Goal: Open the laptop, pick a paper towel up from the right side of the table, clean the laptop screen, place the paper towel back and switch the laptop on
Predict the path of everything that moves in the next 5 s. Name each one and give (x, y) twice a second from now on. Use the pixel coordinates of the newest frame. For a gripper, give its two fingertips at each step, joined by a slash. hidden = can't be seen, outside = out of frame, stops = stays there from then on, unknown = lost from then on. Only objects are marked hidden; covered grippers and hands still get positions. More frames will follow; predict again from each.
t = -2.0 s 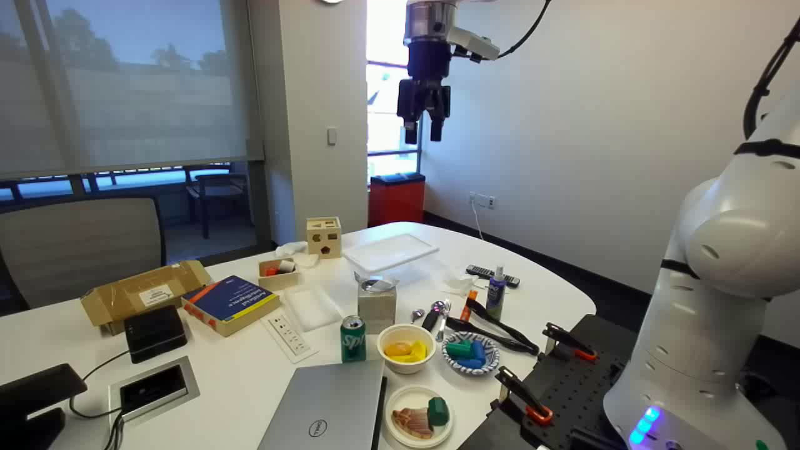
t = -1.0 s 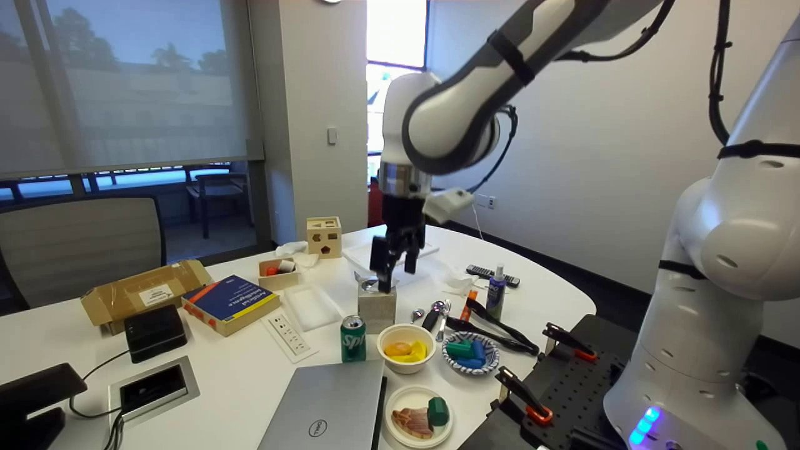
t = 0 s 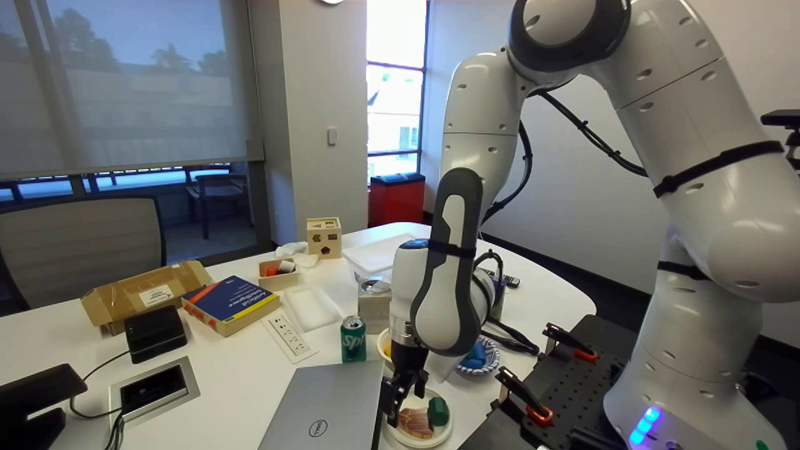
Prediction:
gray Dell laptop: (322, 415) (322, 415) (319, 414) (314, 413) (303, 410) (299, 408) (290, 406) (257, 395) (247, 396) stops
gripper: (417, 395)/(393, 421) (410, 411)/(385, 438) (405, 423)/outside (388, 418)/(361, 444) (352, 392)/(323, 414) (330, 373)/(302, 394) (297, 351)/(270, 374) (251, 333)/(223, 357) (230, 335)/(201, 359) (246, 331)/(217, 353) (332, 270)/(306, 283)

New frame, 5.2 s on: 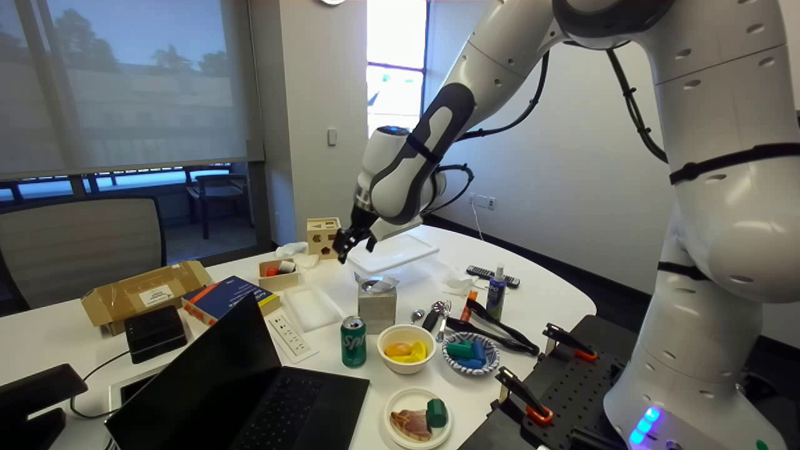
white paper towel: (456, 280) (456, 280) (456, 280) (456, 280) (456, 280) (456, 280) (456, 280) (456, 279) (452, 267) (443, 242) (409, 238)
gripper: (368, 249)/(342, 259) (452, 214)/(429, 222) (457, 214)/(435, 221) (455, 232)/(432, 237) (465, 247)/(444, 252) (462, 261)/(442, 266) (465, 273)/(447, 279) (459, 278)/(452, 280) (459, 272)/(458, 272) (445, 242)/(445, 242) (414, 236)/(414, 236)

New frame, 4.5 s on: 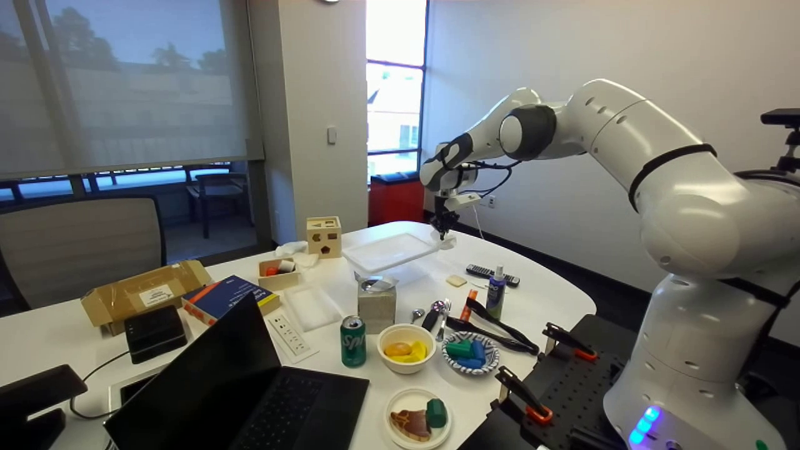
white paper towel: (442, 240) (406, 238) (364, 265) (322, 294) (283, 321) (269, 341) (255, 361) (242, 371) (234, 363) (234, 355) (246, 369)
gripper: (444, 240)/(444, 240) (411, 237)/(411, 237) (356, 255)/(356, 256) (314, 289)/(313, 290) (292, 320)/(292, 320) (272, 344)/(272, 345) (255, 362)/(255, 363) (245, 373)/(245, 373) (223, 366)/(223, 366) (226, 346)/(226, 346) (245, 355)/(245, 355)

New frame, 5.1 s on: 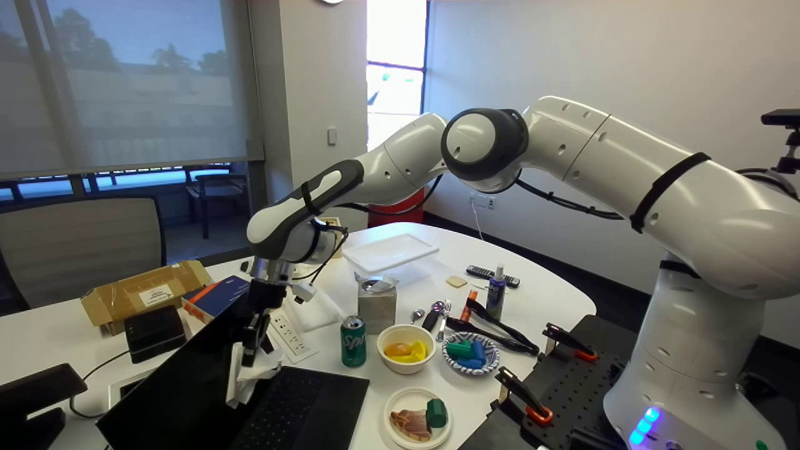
white paper towel: (249, 375) (239, 384) (229, 374) (231, 361) (251, 355) (252, 376) (231, 369) (214, 353) (216, 348) (218, 342) (254, 294)
gripper: (247, 363)/(247, 363) (238, 378)/(237, 379) (216, 378)/(216, 378) (219, 350)/(219, 350) (249, 344)/(249, 345) (249, 367)/(249, 368) (223, 364)/(223, 364) (204, 348)/(203, 348) (195, 347)/(195, 347) (202, 340)/(202, 340) (247, 293)/(247, 294)

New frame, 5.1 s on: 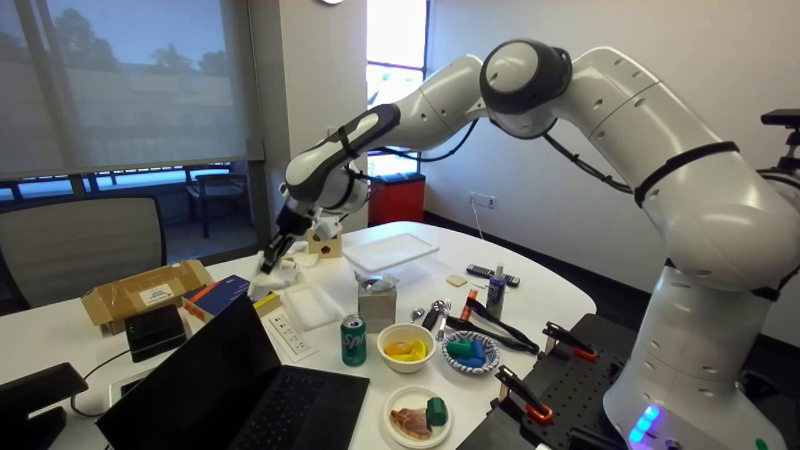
white paper towel: (269, 276) (338, 238) (398, 241) (417, 261) (423, 289) (425, 300) stops
gripper: (265, 272)/(264, 273) (345, 233)/(345, 233) (401, 235)/(400, 236) (425, 253)/(424, 253) (439, 274)/(431, 278) (418, 255)/(397, 265) (365, 265)/(339, 277) (328, 330)/(305, 345) (311, 373)/(306, 378) (302, 388)/(302, 388) (293, 378)/(293, 379)

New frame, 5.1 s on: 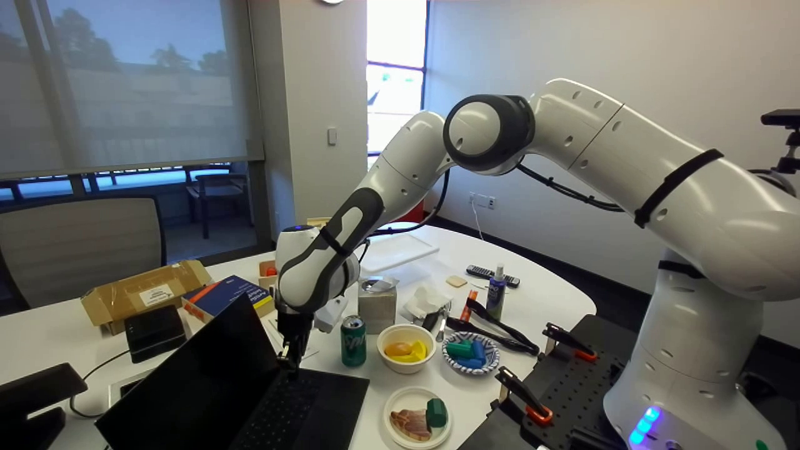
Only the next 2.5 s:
gripper: (293, 377)/(293, 377) (286, 378)/(286, 378) (282, 377)/(282, 377) (283, 374)/(283, 374) (283, 347)/(282, 347) (298, 296)/(291, 305)

